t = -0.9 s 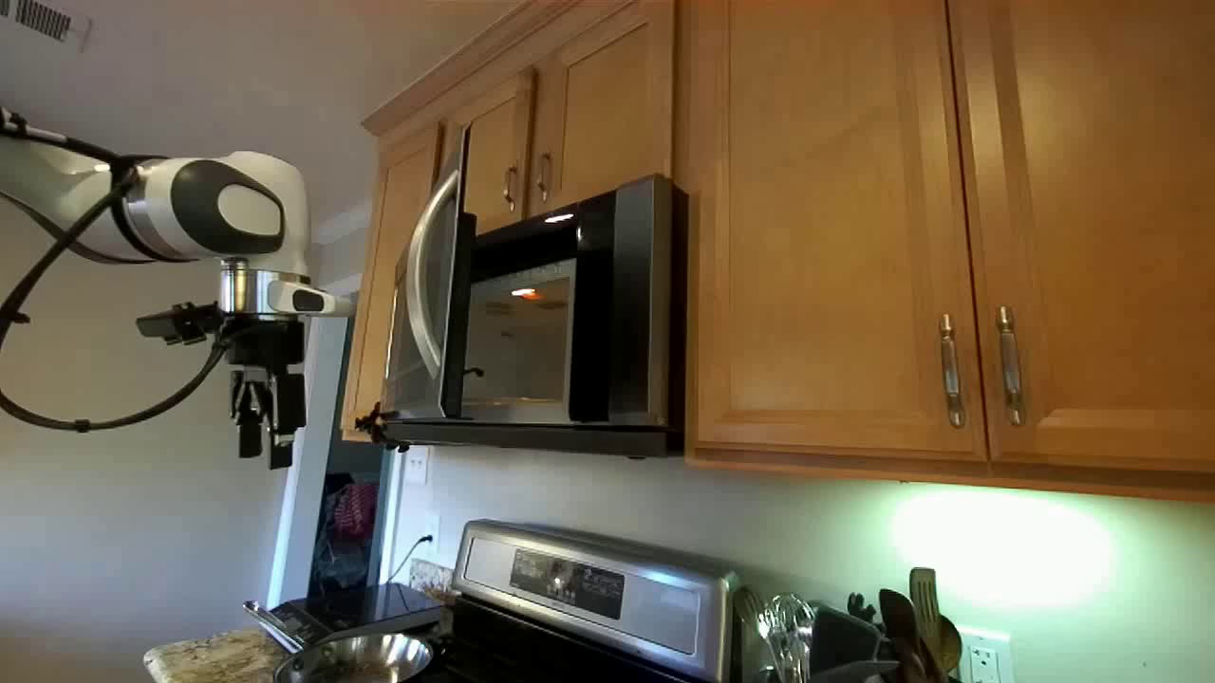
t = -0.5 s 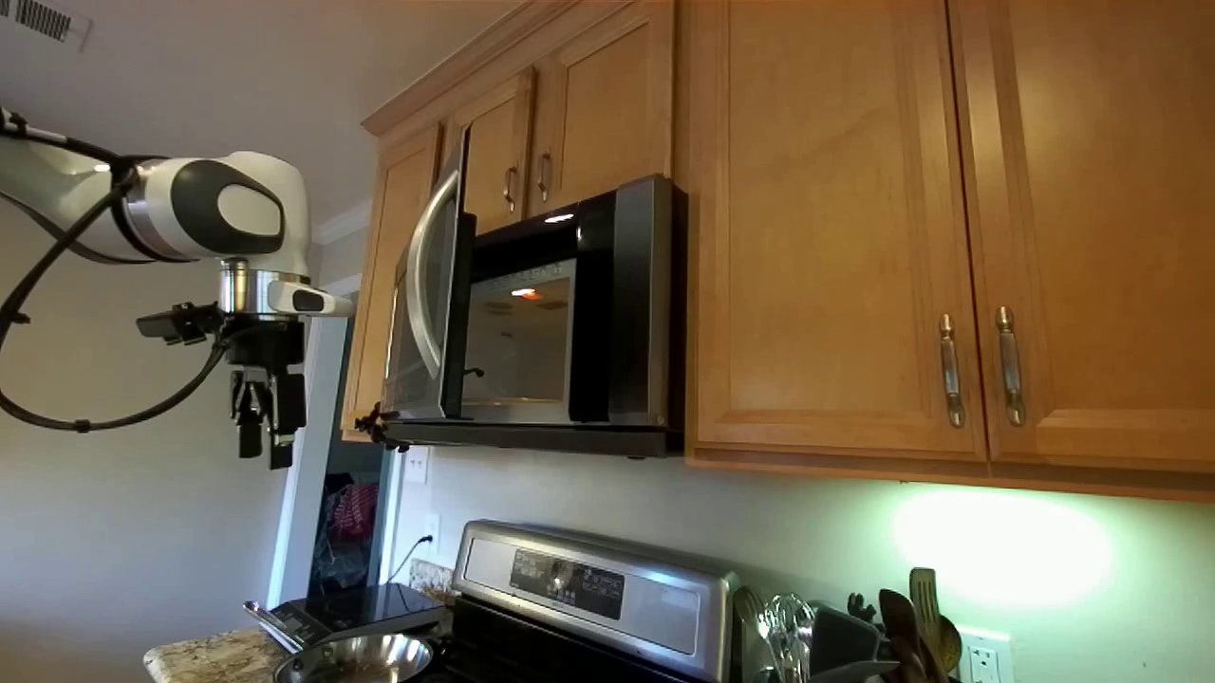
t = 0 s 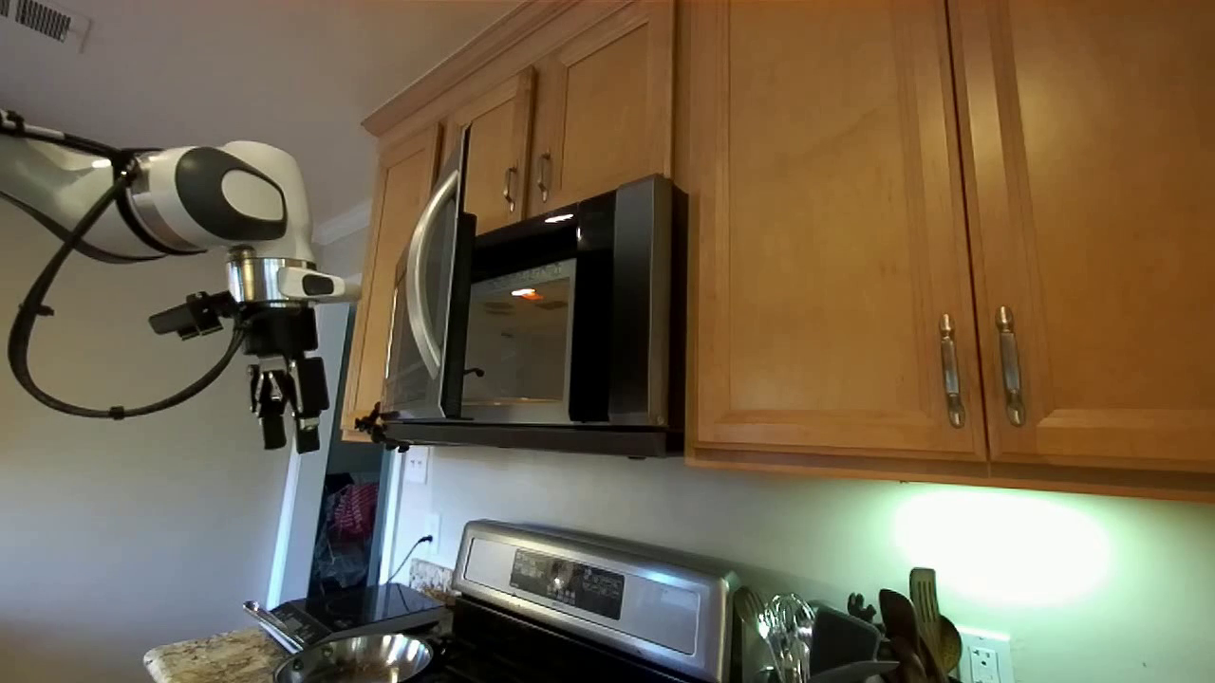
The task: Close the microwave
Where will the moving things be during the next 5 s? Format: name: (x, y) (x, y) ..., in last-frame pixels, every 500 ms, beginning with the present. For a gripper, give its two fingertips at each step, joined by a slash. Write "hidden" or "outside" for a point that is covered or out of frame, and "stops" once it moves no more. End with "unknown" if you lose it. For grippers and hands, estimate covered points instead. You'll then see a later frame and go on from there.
stainless steel microwave door: (427, 309) (427, 309) (431, 309) (446, 310) (471, 314) stops
gripper: (309, 450)/(278, 446) (353, 395)/(334, 399) (406, 371)/(405, 371) (452, 363)/(450, 364) (515, 370)/(512, 370) (522, 392)/(520, 392) (503, 396)/(501, 396) (529, 401)/(527, 401) (528, 403)/(520, 404) (385, 440)/(371, 434) (404, 425)/(403, 425)

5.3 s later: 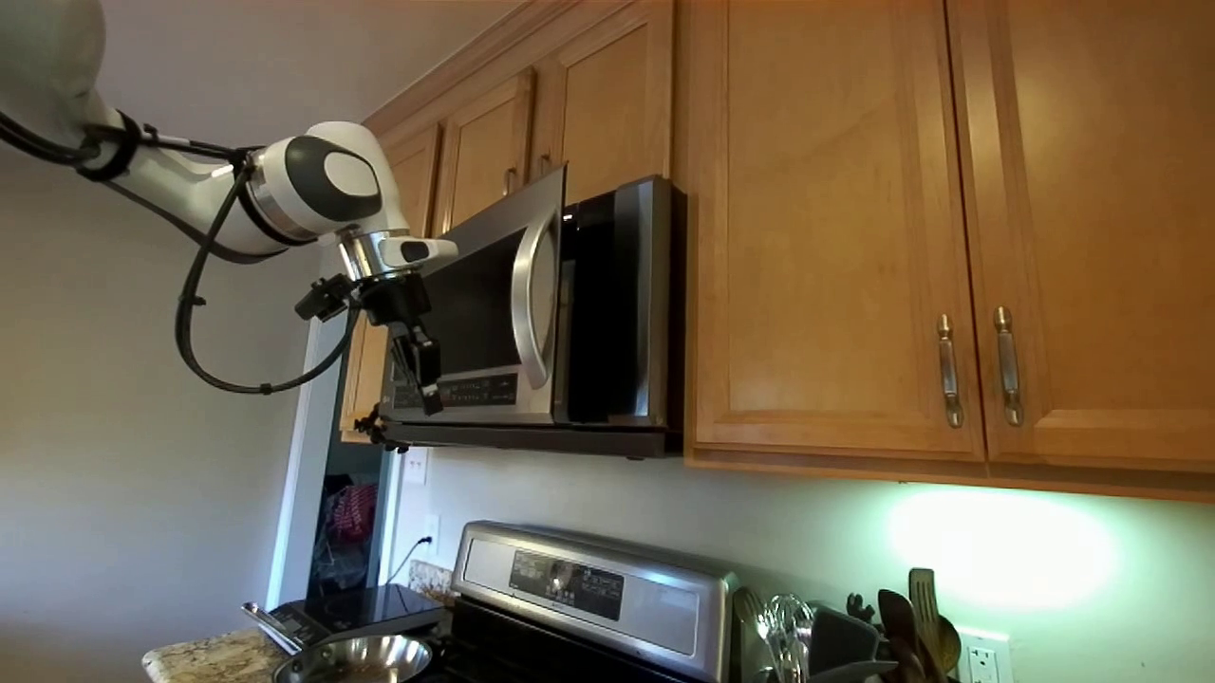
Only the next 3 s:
stainless steel microwave door: (478, 315) (478, 315) (478, 315) (488, 317) (498, 319) stops
gripper: (437, 411)/(436, 411) (435, 413)/(432, 412) (508, 380)/(493, 383) (544, 380)/(542, 380) (578, 382)/(575, 382) (590, 388)/(587, 388) (567, 392)/(551, 392)

